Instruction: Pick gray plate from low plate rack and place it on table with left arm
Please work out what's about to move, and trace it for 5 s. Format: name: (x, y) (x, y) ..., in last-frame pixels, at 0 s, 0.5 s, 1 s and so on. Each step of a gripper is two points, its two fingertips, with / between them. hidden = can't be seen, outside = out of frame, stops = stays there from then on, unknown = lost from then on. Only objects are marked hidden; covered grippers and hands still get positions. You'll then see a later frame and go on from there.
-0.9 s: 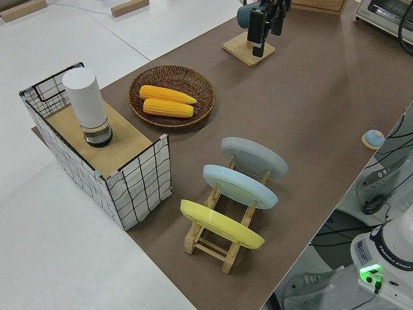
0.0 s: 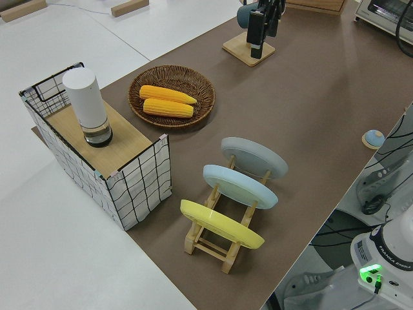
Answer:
gray plate: (254, 159) (254, 159) (254, 159) (254, 159) (255, 158) (255, 156) (256, 151) (256, 145) (258, 136) (264, 115) (270, 111)
black robot gripper: (256, 57)/(272, 36) (239, 100)/(254, 83) (240, 125)/(256, 110) (245, 145)/(262, 132) (250, 153)/(260, 145) (254, 156)/(257, 152) (256, 150)/(258, 146) (257, 144)/(259, 140) (259, 134)/(261, 130) (266, 116)/(268, 112) (271, 115)/(273, 111)

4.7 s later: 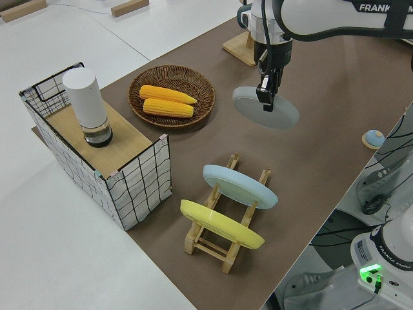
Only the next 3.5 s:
gray plate: (266, 108) (272, 113) (277, 118) (282, 123) (282, 129) stops
black robot gripper: (268, 110)/(270, 106) (273, 117)/(275, 113) (279, 124)/(280, 120) (283, 132)/(285, 125) (284, 144)/(290, 126) (276, 122)/(285, 103) (267, 94)/(279, 75) (265, 80)/(278, 60)

